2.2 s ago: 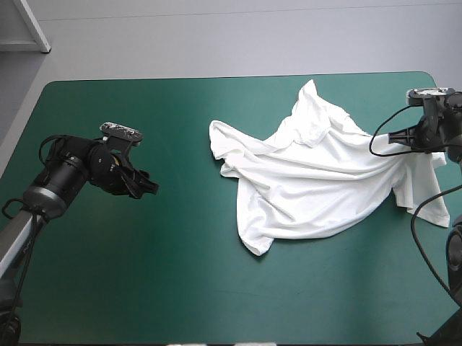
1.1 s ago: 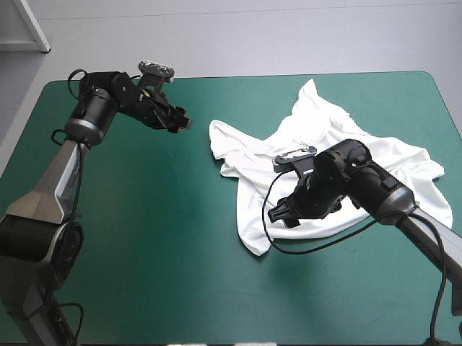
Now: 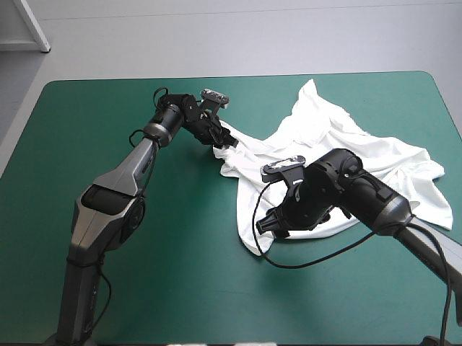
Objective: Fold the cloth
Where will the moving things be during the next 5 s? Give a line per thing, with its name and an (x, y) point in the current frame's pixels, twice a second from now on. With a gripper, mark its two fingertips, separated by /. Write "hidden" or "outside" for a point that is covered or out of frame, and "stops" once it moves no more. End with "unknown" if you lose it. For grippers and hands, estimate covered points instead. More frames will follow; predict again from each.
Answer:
white t-shirt: (322, 174) (322, 174) (321, 173) (320, 171) (303, 158) (264, 130) (224, 102) (212, 82) (214, 66) (216, 72) (218, 104)
left gripper: (228, 134)/(218, 148) (214, 142)/(210, 145) (213, 136)/(211, 138) (207, 132)/(204, 134) (204, 130)/(201, 132) outside outside outside outside outside outside
right gripper: (271, 213)/(280, 237) (251, 222)/(261, 245) (244, 237)/(253, 254) (257, 244)/(260, 247) (261, 239)/(263, 242) outside outside outside outside outside outside

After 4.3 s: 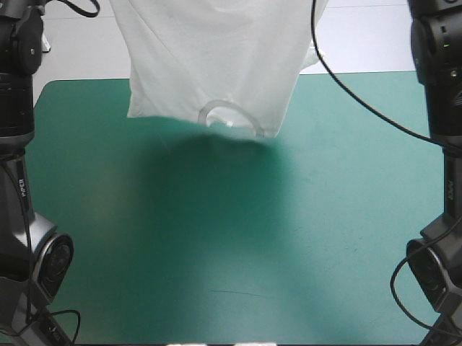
white t-shirt: (215, 58) (217, 90) (219, 122) (220, 154) (224, 177) (228, 199) (229, 204) (231, 210) (232, 213) stops
left gripper: outside outside outside (111, 209)/(109, 211) (108, 246)/(106, 248) (105, 279)/(103, 283) (114, 233)/(112, 243) (124, 186)/(121, 203) (131, 155)/(128, 173) (132, 164)/(131, 174) (133, 170)/(131, 174)
right gripper: outside outside outside (347, 204)/(349, 208) (353, 250)/(354, 254) (358, 293)/(360, 297) (358, 274)/(361, 287) (358, 255)/(363, 278) (357, 237)/(363, 266) (352, 223)/(358, 251) (328, 167)/(334, 191)

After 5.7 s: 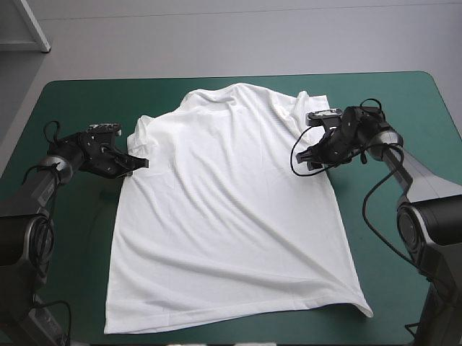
white t-shirt: (232, 213) (232, 213) (232, 207) (226, 148) (226, 117) (226, 95) (222, 79) (229, 140) (229, 184) (229, 206) (230, 209)
left gripper: (133, 170)/(131, 174) (133, 169)/(131, 173) (128, 147)/(126, 151) (93, 90)/(92, 94) (84, 59)/(83, 64) (89, 44)/(88, 48) (99, 46)/(97, 50) (111, 129)/(110, 133) (110, 217)/(108, 221) (112, 240)/(109, 249) (120, 216)/(116, 237)
right gripper: (308, 151)/(311, 169) (313, 160)/(314, 164) (313, 134)/(315, 138) (339, 82)/(340, 86) (345, 48)/(346, 52) (340, 28)/(341, 32) (334, 36)/(335, 40) (336, 128)/(337, 132) (345, 219)/(346, 224) (344, 230)/(347, 241) (336, 191)/(342, 215)

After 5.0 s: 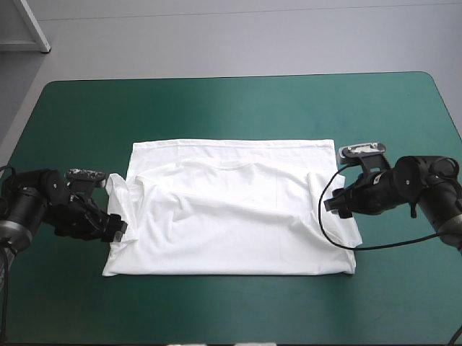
white t-shirt: (230, 209) (230, 209) (230, 209) (230, 209) (230, 209) (230, 209) (230, 209) (230, 208) (232, 199) (234, 182) (234, 164)
left gripper: (121, 220)/(117, 241) (104, 158)/(99, 182) (116, 193)/(113, 215) (128, 247)/(121, 270) (125, 256)/(120, 269) (121, 264)/(119, 268) (121, 264)/(119, 268) (121, 260)/(118, 264) (119, 240)/(117, 244) (125, 193)/(123, 197) (137, 142)/(135, 145)
right gripper: (336, 193)/(342, 217) (337, 169)/(344, 195) (336, 181)/(344, 208) (334, 194)/(341, 220) (337, 217)/(344, 243) (340, 240)/(346, 265) (335, 253)/(339, 268) (339, 260)/(340, 266) (346, 242)/(347, 246) (339, 192)/(341, 196) (327, 134)/(329, 138)

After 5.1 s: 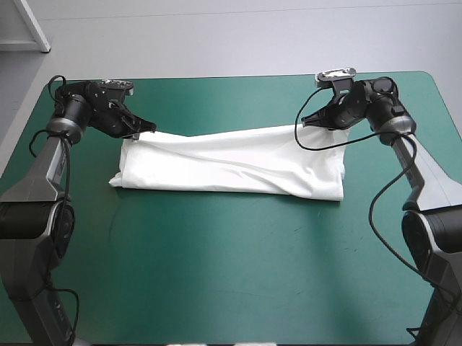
white t-shirt: (235, 161) (234, 162) (234, 163) (234, 163) (234, 163) (234, 163) (234, 163) (232, 162) (230, 159) (215, 158) (197, 158)
left gripper: (139, 134)/(137, 138) (155, 122)/(153, 126) (170, 110)/(168, 114) (194, 112)/(192, 115) (221, 136)/(219, 139) (228, 154)/(225, 157) (229, 155)/(226, 158) (229, 155)/(226, 158) (229, 155)/(226, 158) (199, 157)/(196, 160) (159, 160)/(157, 163)
right gripper: (325, 125)/(327, 129) (323, 121)/(327, 131) (322, 117)/(326, 133) (331, 121)/(335, 141) (348, 133)/(349, 153) (340, 140)/(342, 158) (324, 148)/(329, 163) (308, 146)/(311, 153) (307, 134)/(308, 139) (267, 134)/(269, 139) (215, 139)/(216, 143)

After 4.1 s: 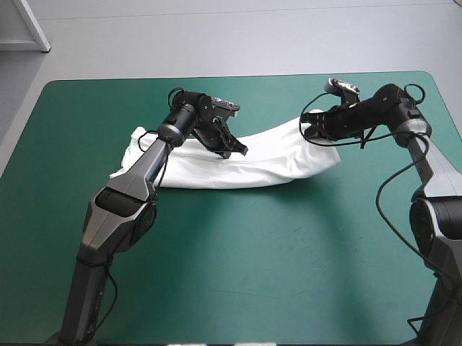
white t-shirt: (230, 158) (211, 158) (192, 158) (173, 159) (174, 154) (175, 156) (175, 161) (175, 164) (175, 164) (184, 161) (224, 150)
left gripper: (229, 155)/(226, 158) (189, 158)/(186, 161) (149, 161)/(147, 164) (110, 164)/(108, 167) (113, 168)/(111, 171) (114, 170)/(112, 173) stops
right gripper: (306, 131)/(308, 136) (254, 136)/(255, 140) (202, 140)/(203, 144) (150, 144)/(152, 148) (148, 132)/(154, 139) (165, 121)/(171, 131) (193, 110)/(197, 125) (217, 120)/(220, 139) (222, 152)/(225, 166) (225, 161)/(227, 167) (263, 141)/(265, 147)

